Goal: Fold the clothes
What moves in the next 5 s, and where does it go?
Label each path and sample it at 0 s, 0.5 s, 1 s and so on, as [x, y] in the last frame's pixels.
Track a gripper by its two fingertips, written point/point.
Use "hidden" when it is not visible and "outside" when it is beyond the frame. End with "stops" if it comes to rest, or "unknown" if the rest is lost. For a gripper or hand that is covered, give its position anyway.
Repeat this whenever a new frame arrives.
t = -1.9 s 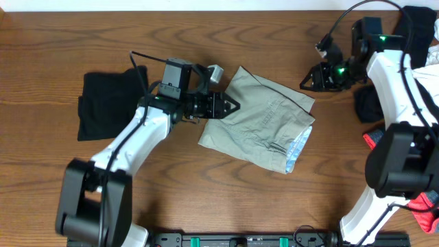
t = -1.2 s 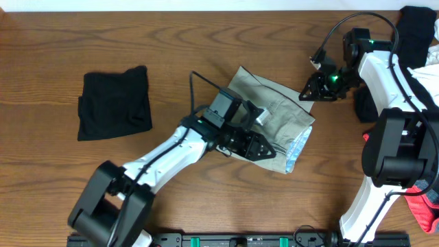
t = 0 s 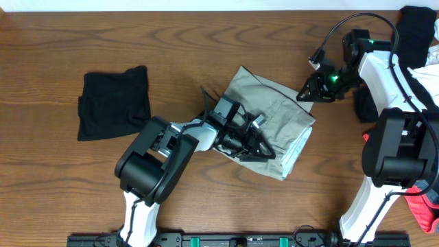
folded khaki shorts: [261, 123] [261, 121] [261, 121] [255, 122] [250, 122] [245, 122] [241, 122] [241, 122] [242, 124] [222, 123] [159, 102]
robot's left gripper: [271, 161]/[276, 159] [259, 134]/[267, 134] [221, 149]/[239, 140] [213, 131]/[233, 123] [198, 104]/[217, 96] [184, 124]/[207, 110] [187, 125]/[209, 113] [202, 120]/[225, 113] [220, 116]/[222, 115] [200, 112]/[200, 112] [138, 94]/[139, 93]
robot's right gripper: [298, 98]/[303, 99] [297, 98]/[303, 98] [298, 87]/[304, 86] [290, 96]/[299, 94] [275, 126]/[280, 127] [268, 125]/[274, 126] [279, 101]/[286, 100] [269, 115]/[276, 114] [260, 120]/[267, 119] [269, 122]/[274, 121] [274, 121]/[279, 121]

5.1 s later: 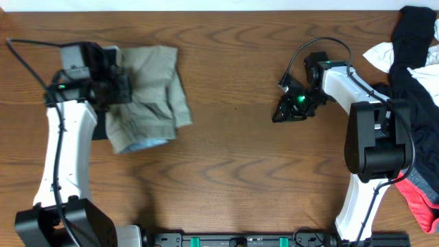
folded khaki shorts: [145, 97] [132, 98] [125, 97] [123, 99] [122, 99] [131, 102] stops
robot's left gripper: [126, 86]/[127, 86] [107, 85]/[108, 85] [62, 86]/[94, 85] [45, 87]/[78, 77] [73, 78]/[74, 77] [107, 90]/[108, 87] [106, 84]/[111, 73] [107, 107]/[117, 94] [121, 117]/[133, 102] [110, 91]/[141, 88] [111, 108]/[147, 108]
robot's right gripper: [274, 120]/[279, 120] [274, 121]/[279, 121] [274, 120]/[279, 120] [274, 120]/[279, 120] [274, 124]/[280, 124] [265, 122]/[285, 124] [263, 118]/[284, 118] [263, 117]/[284, 117] [264, 119]/[285, 119] [286, 68]/[317, 58] [324, 74]/[362, 74]

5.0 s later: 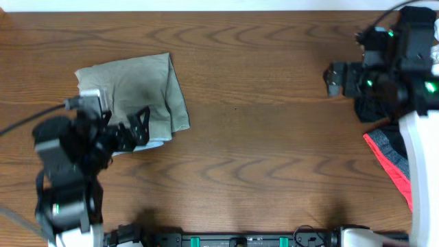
robot's left gripper: [111, 108]/[147, 108] [98, 140]/[143, 144] [97, 140]/[143, 145] [97, 140]/[143, 145] [97, 140]/[142, 145] [97, 141]/[142, 145] [97, 140]/[142, 145] [97, 141]/[142, 145] [109, 149]/[150, 153] [110, 135]/[149, 135] [113, 140]/[151, 140]
robot's right gripper: [324, 74]/[362, 74] [345, 132]/[392, 131] [340, 176]/[383, 175] [340, 167]/[385, 166] [332, 143]/[374, 140] [322, 138]/[360, 136] stops

